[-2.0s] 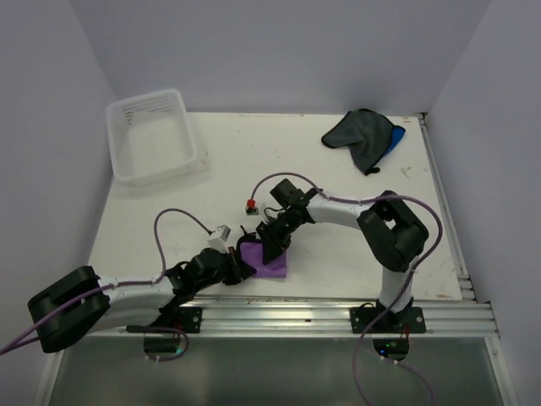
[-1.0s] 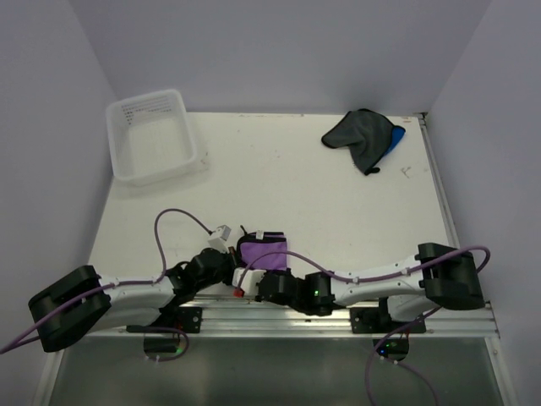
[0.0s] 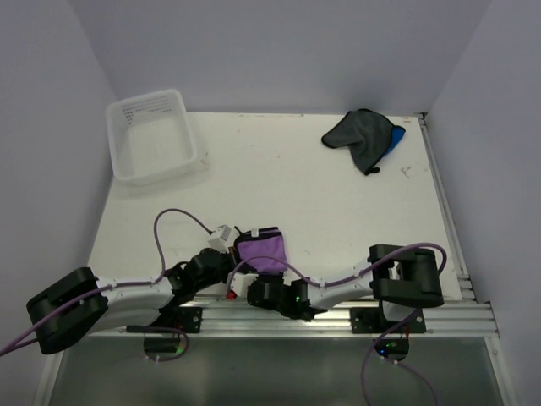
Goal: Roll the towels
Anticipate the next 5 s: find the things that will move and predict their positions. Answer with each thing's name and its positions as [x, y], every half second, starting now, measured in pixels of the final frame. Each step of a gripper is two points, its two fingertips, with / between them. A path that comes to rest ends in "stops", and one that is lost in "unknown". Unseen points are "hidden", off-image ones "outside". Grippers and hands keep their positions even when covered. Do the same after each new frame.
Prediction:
purple towel with black trim: [261, 252] [254, 244] [252, 242] [252, 242] [252, 242] [251, 246] [256, 257] [257, 260] [261, 257] [264, 254] [266, 253]
robot's left gripper: [256, 270]/[256, 270] [255, 272]/[255, 272] [255, 268]/[256, 268] [246, 257]/[249, 258] [245, 253]/[246, 253] [254, 263]/[254, 263] [265, 278]/[265, 278] [267, 281]/[267, 281] [267, 266]/[270, 267] [262, 271]/[265, 272] [265, 270]/[267, 271]
robot's right gripper: [261, 276]/[262, 272] [260, 272]/[262, 266] [271, 261]/[277, 254] [273, 265]/[284, 265] [262, 256]/[272, 259] [261, 251]/[268, 254] [271, 249]/[278, 252] [274, 254]/[276, 254] [279, 235]/[279, 235] [284, 244]/[285, 244] [285, 244]/[296, 243]

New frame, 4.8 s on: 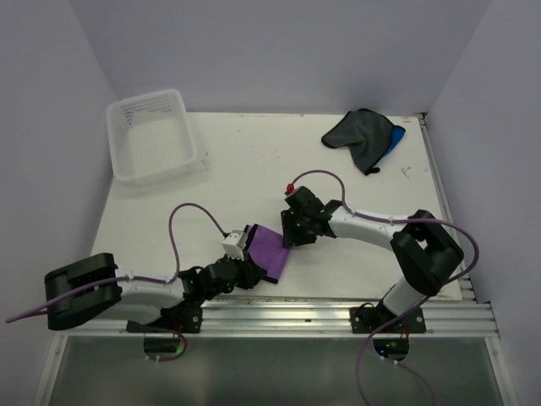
purple towel with black trim: [265, 253] [268, 253] [270, 254] [273, 253] [275, 250] [279, 253] [282, 256] [283, 257] [283, 258] [279, 258] [276, 258]
robot's left gripper: [263, 270]/[266, 270] [269, 270]/[271, 270] [272, 270]/[274, 271] [274, 270]/[276, 271] [271, 261]/[277, 262] [258, 259]/[266, 260] [260, 261]/[267, 263] [252, 258]/[260, 259] [235, 254]/[244, 253] [234, 258]/[241, 257] [241, 258]/[245, 258]
robot's right gripper: [284, 245]/[295, 243] [292, 254]/[302, 257] [285, 251]/[293, 255] [283, 257]/[286, 258] [284, 238]/[284, 238] [302, 249]/[302, 249] [301, 251]/[301, 251] [296, 254]/[297, 253] [294, 255]/[303, 248] [287, 259]/[298, 251] [297, 247]/[307, 244]

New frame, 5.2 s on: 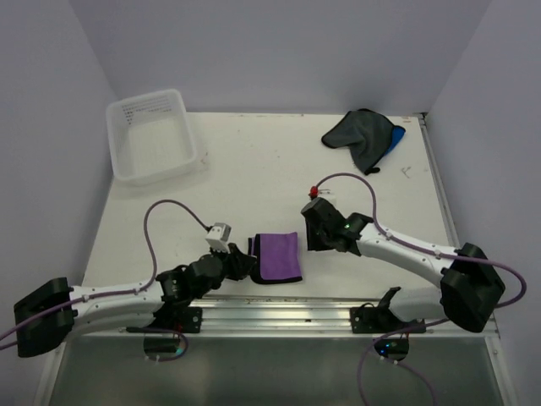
robot's left gripper: [251, 257]/[255, 257] [286, 252]/[288, 253] [281, 254]/[281, 254] [281, 255]/[281, 255] [282, 255]/[282, 255] [282, 255]/[282, 255] [282, 255]/[282, 255] [272, 241]/[272, 241] [276, 240]/[276, 240] [277, 245]/[277, 245] [278, 245]/[278, 245]
robot's right gripper: [309, 244]/[317, 243] [308, 238]/[308, 238] [299, 239]/[299, 239] [293, 237]/[293, 237] [292, 237]/[292, 237] [286, 240]/[286, 240] [283, 241]/[283, 241] [282, 242]/[282, 242] [282, 242]/[282, 242] [282, 242]/[282, 242] [286, 243]/[292, 243]

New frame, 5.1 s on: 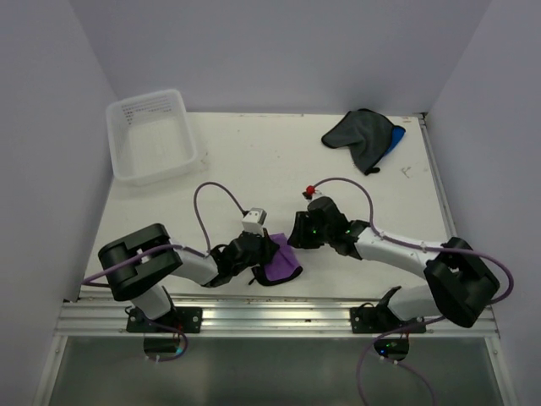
robot's right gripper: [288, 242]/[295, 242] [296, 259]/[305, 257] [297, 266]/[303, 264] [292, 270]/[294, 269] [285, 271]/[287, 270] [280, 272]/[288, 269] [284, 259]/[293, 257] [291, 258]/[298, 259] [286, 255]/[292, 258] [280, 255]/[284, 257] [283, 257]/[283, 257]

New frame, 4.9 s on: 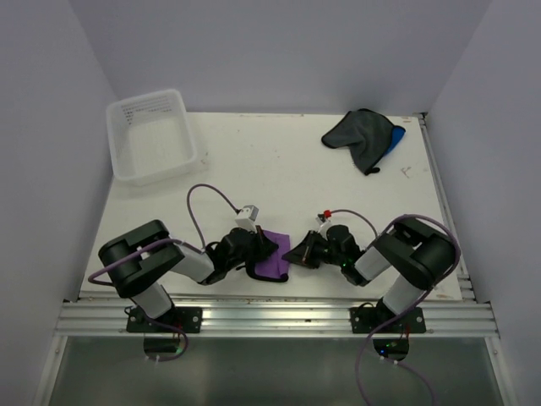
purple towel with black trim: [270, 255] [281, 252] [291, 250] [296, 250] [296, 252] [296, 252] [296, 252] [296, 252] [296, 252] [297, 252] [292, 254]
robot's left gripper: [277, 245]/[277, 245] [269, 244]/[274, 244] [268, 251]/[272, 252] [273, 254]/[276, 255] [277, 254]/[281, 255] [281, 256]/[285, 257] [279, 258]/[282, 259] [262, 251]/[264, 251] [253, 255]/[256, 255] stops
robot's right gripper: [283, 257]/[283, 257] [294, 251]/[294, 251] [306, 249]/[306, 249] [308, 246]/[309, 246] [310, 248]/[310, 248] [308, 248]/[308, 248] [309, 250]/[309, 250] [308, 250]/[309, 250] [307, 249]/[307, 249] [306, 250]/[308, 249] [300, 253]/[301, 252]

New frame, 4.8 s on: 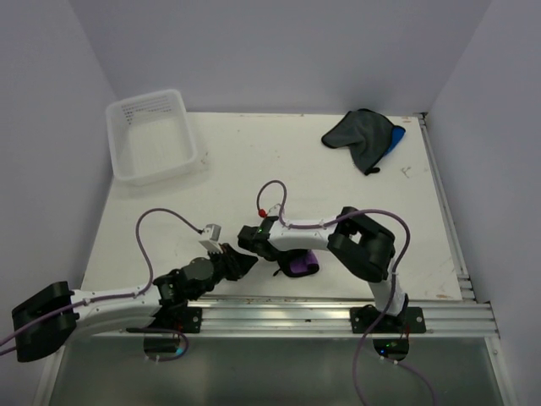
purple towel with black trim: [297, 252] [286, 256] [273, 255] [275, 249] [277, 247] [271, 260] [269, 267] [272, 273] [281, 275] [279, 278] [277, 281]
robot's left gripper: [254, 257]/[256, 257] [258, 256]/[262, 256] [270, 243]/[277, 243] [274, 243]/[281, 243] [277, 241]/[285, 240] [271, 229]/[279, 228] [264, 223]/[274, 222] [271, 234]/[282, 237] [264, 250]/[272, 254] [269, 246]/[276, 251] [268, 254]/[273, 259]
robot's right gripper: [305, 251]/[308, 249] [294, 254]/[296, 254] [280, 253]/[281, 253] [281, 251]/[283, 251] [286, 248]/[287, 247] [281, 257]/[283, 257] [280, 264]/[281, 264] [280, 267]/[281, 267] [291, 273]/[292, 272] [285, 275]/[285, 274] [286, 272]/[286, 272]

